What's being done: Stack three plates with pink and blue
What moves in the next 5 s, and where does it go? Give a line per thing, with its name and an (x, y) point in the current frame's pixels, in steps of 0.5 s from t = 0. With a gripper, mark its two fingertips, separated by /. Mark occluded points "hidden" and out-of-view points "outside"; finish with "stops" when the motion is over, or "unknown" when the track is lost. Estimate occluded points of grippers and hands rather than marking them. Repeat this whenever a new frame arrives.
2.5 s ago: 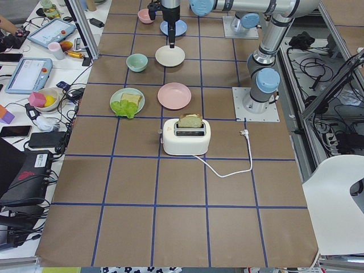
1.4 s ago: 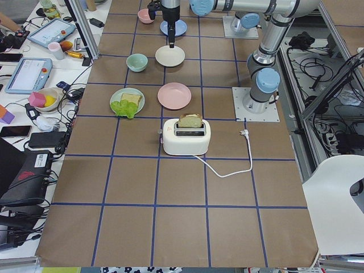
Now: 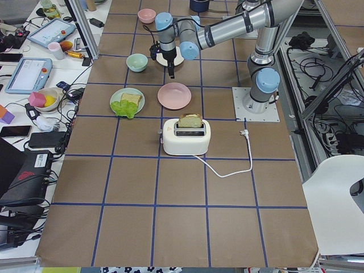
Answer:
pink plate: (174, 96) (173, 95) (172, 95) (171, 94) (165, 77) (162, 62) (164, 50) (166, 51) (169, 52) stops
robot's left gripper: (173, 79)/(173, 68) (174, 87)/(175, 76) (175, 89)/(175, 82) (173, 83)/(173, 83) (166, 66)/(166, 66) (163, 49)/(163, 49) (168, 39)/(168, 39) (174, 42)/(174, 42) (176, 44)/(177, 44) (172, 43)/(173, 42) (164, 41)/(167, 35)
robot's right gripper: outside outside outside outside outside outside outside (175, 4)/outside (174, 11)/(175, 6) (173, 15)/(173, 10) (173, 17)/(173, 13)

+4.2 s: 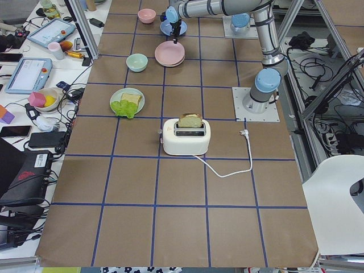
robot's left gripper: (175, 44)/(176, 44) (169, 43)/(171, 40) (162, 39)/(165, 31) (158, 38)/(160, 28) (163, 34)/(162, 22) (172, 41)/(171, 28) (170, 44)/(171, 32) stops
robot's right gripper: (173, 13)/(174, 8) (173, 16)/(173, 11) (172, 18)/(173, 14) (172, 21)/(172, 17) (172, 22)/(173, 19) (173, 22)/(173, 20) (173, 22)/(173, 20) (173, 22)/(173, 21) (172, 21)/(173, 20) (172, 19)/(173, 19) (172, 15)/(172, 15)

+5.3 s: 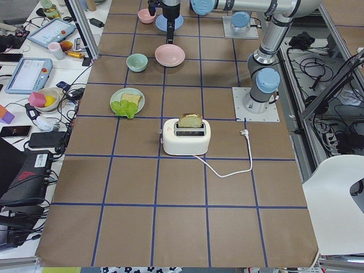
blue plate: (169, 22) (167, 23) (164, 25) (164, 30) (164, 36) (165, 41) (167, 46) (168, 48) stops
robot's right gripper: (171, 15)/(171, 14) (168, 15)/(168, 14) (166, 18)/(166, 17) (166, 23)/(167, 22) (167, 28)/(168, 28) (169, 32)/(169, 32) (170, 38)/(170, 37) (172, 40)/(172, 40) stops

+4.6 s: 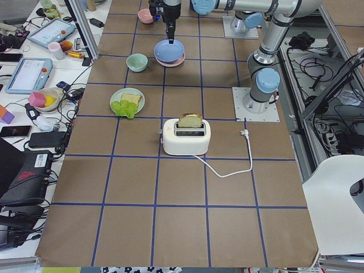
robot's right gripper: (173, 42)/(173, 42) (172, 42)/(173, 42) (173, 42)/(173, 42) (173, 43)/(173, 42) (171, 43)/(172, 41) (167, 41)/(169, 37) (159, 32)/(162, 27) (157, 14)/(159, 8) outside outside outside

